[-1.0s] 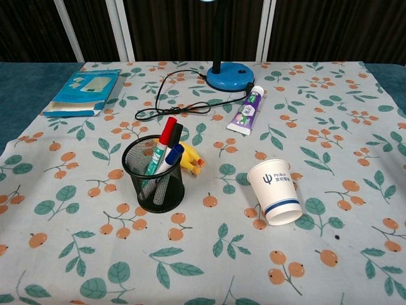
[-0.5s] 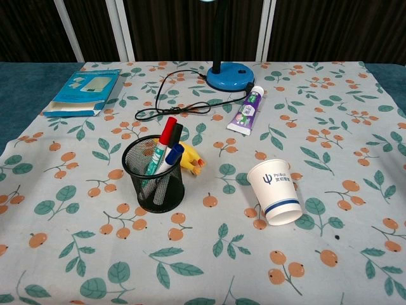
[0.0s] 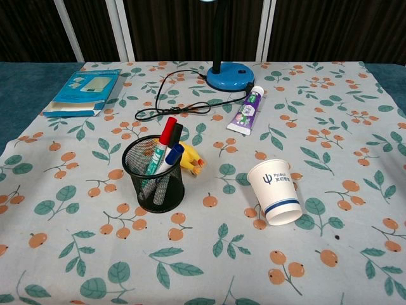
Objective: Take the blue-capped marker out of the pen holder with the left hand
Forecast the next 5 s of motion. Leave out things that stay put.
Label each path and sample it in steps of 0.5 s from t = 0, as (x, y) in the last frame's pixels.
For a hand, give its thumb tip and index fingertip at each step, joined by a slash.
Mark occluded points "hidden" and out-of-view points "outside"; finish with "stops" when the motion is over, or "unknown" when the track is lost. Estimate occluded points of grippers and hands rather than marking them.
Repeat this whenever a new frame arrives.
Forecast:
blue-capped marker: (160, 171) (160, 171) (160, 171) (160, 171) (160, 171) (160, 171) (159, 173) (161, 163) (123, 86) (67, 68) (96, 108)
left robot hand: outside (0, 154)/(12, 80) (61, 158)/(99, 110) (121, 159)/(144, 138) (148, 164)/(162, 149) (162, 165)/(172, 149) (169, 168)/(176, 152) (165, 161)/(172, 146) (120, 76)/(127, 62) (63, 57)/(67, 44) (96, 98)/(99, 88)

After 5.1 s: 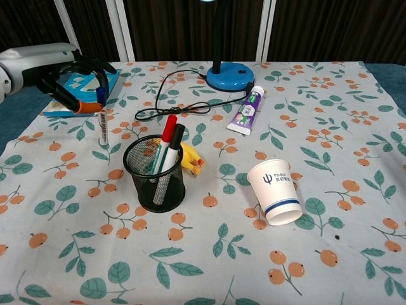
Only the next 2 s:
blue-capped marker: (102, 116) (119, 123) (139, 150) stops
left robot hand: (103, 107)/(106, 97) (121, 114)/(124, 104) (113, 99)/(128, 52) (40, 72)/(57, 5) outside

